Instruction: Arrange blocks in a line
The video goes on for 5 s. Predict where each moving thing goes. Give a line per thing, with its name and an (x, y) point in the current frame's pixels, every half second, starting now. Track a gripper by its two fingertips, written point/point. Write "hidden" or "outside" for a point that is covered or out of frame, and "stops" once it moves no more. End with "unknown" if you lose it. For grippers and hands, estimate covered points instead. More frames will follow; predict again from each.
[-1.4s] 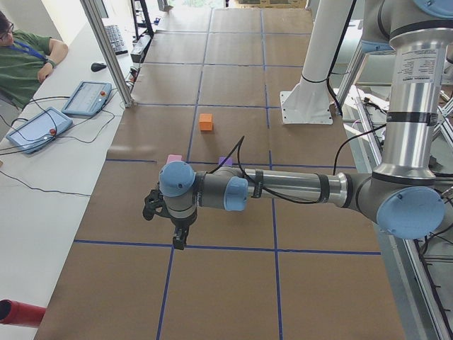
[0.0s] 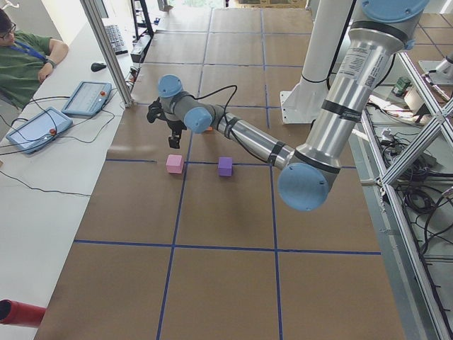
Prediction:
orange block: (206, 122) (206, 122) (206, 122) (206, 122) (204, 135) (202, 148) (202, 161) (199, 167) stops
black robot gripper: (174, 149)/(176, 143) (190, 131)/(191, 126) (202, 122)/(203, 116) (206, 129)/(206, 121) (204, 143)/(205, 134) (202, 157)/(202, 148) (198, 170)/(199, 161) (184, 177)/(185, 168) (167, 207)/(170, 199) (168, 247)/(172, 240) (168, 250)/(173, 244)

